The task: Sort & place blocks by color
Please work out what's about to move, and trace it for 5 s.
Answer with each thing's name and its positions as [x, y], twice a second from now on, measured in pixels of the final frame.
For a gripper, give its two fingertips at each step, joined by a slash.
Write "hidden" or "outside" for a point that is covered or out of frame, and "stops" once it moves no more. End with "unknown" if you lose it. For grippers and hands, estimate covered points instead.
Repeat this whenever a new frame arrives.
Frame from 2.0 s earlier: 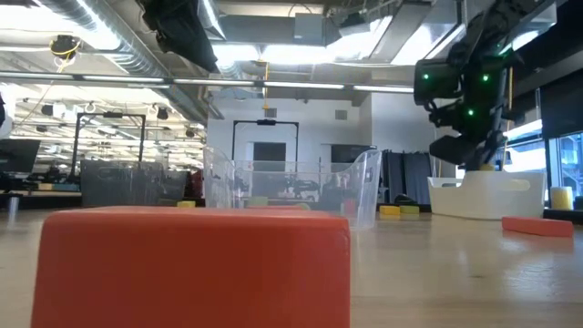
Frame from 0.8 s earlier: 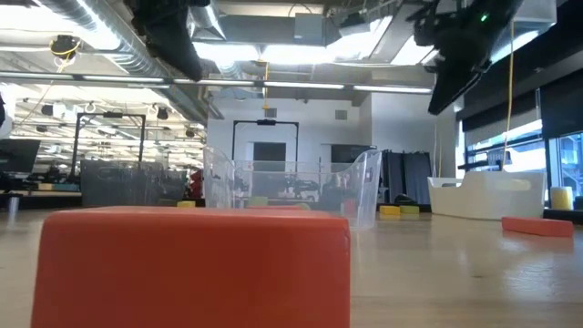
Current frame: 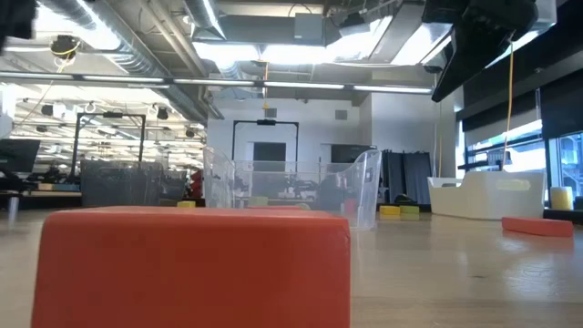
robot's right gripper: [439, 99]/[435, 102] [418, 83]/[414, 87] [415, 80]/[411, 85] [414, 79]/[410, 84] [414, 79]/[410, 84] [413, 79]/[410, 84] stops

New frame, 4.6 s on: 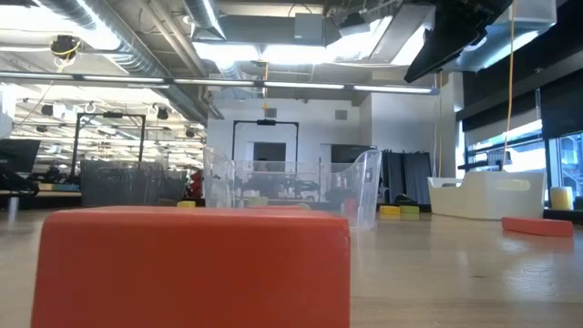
robot's left gripper: outside outside outside outside outside outside outside outside [49, 181]/[41, 193] [75, 107]/[78, 107] [73, 89]/[98, 84]

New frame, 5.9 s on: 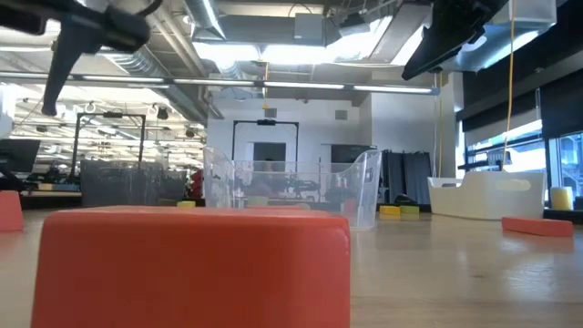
red wedge block: [7, 211] [7, 211] [7, 211] [7, 211] [7, 211] [9, 211] [5, 210] [1, 209] [6, 209] [41, 190] [153, 153]
robot's left gripper: outside/[35, 116] outside/[25, 172] outside/[27, 216] outside/[31, 217] outside/[30, 217] outside/[2, 218] outside outside outside/[21, 214] [52, 189]/[65, 193] [197, 95]/[203, 92]

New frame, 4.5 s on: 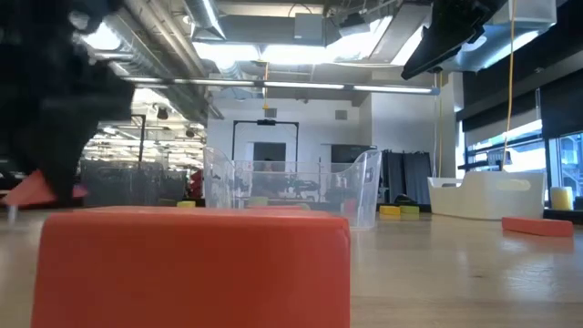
red wedge block: [41, 190] [153, 153] [265, 116] [291, 147] [343, 210] stops
robot's left gripper: [52, 189]/[65, 193] [197, 95]/[203, 92] [269, 123]/[276, 120] [289, 151]/[299, 146] [289, 155]/[299, 150] [276, 97]/[283, 90] [247, 62]/[250, 52] [235, 52]/[236, 40] [231, 45]/[231, 32] [226, 39]/[224, 26] [226, 40]/[225, 26]
robot's right gripper: [406, 73]/[404, 79] [406, 73]/[404, 79] [407, 73]/[404, 79] [408, 74]/[405, 80] [407, 73]/[405, 79] [399, 64]/[398, 72] [512, 75]/[505, 94] outside outside outside outside

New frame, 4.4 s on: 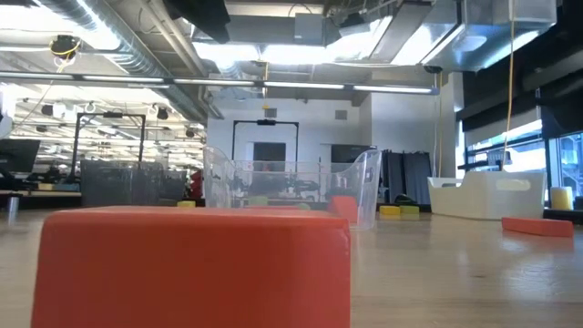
green block: hidden hidden hidden [541, 173] [431, 89] [394, 68] [377, 53] [365, 43] [358, 38] [353, 40] [316, 68]
robot's left gripper: [226, 39]/[224, 26] [226, 40]/[225, 26] [227, 40]/[226, 26] [227, 38]/[223, 26] [248, 33]/[235, 30] [312, 18]/[296, 27] outside/[331, 4] outside [358, 30]/[345, 46] [352, 51]/[349, 54] [324, 80]/[320, 83]
robot's right gripper: outside outside outside [577, 159]/[568, 159] [441, 75]/[435, 77] [406, 56]/[401, 59] [391, 31]/[386, 35] [374, 22]/[369, 25] [374, 15]/[369, 19] [371, 16]/[366, 20] [369, 35]/[357, 43]

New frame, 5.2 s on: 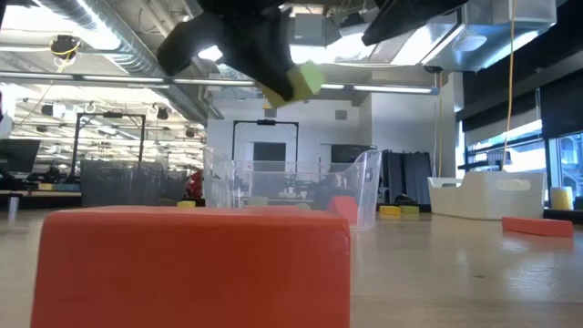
green block: [292, 85] [236, 115] [180, 144] [144, 170] [141, 190] [139, 198] stops
flat red block: [537, 226] [537, 226] [537, 226] [537, 226] [537, 226] [537, 226] [537, 226] [536, 226] [535, 227] [534, 227] [496, 206]
robot's left gripper: [295, 91]/[293, 94] [230, 79]/[231, 80] [166, 132]/[168, 133] [146, 172]/[149, 174] [151, 168]/[156, 171] [185, 120]/[189, 120] [188, 112]/[191, 111] [188, 109]/[191, 108] [197, 97]/[198, 94] [207, 85]/[207, 80] [207, 85]/[207, 80]
robot's right gripper: [379, 37]/[369, 43] [402, 15]/[394, 25] [402, 18]/[394, 28] [402, 18]/[393, 27] [405, 16]/[397, 28] [466, 98]/[476, 104] [499, 138]/[505, 141] [524, 160]/[541, 163] [521, 212]/[549, 218] [525, 236]/[551, 242] [504, 224]/[520, 228]

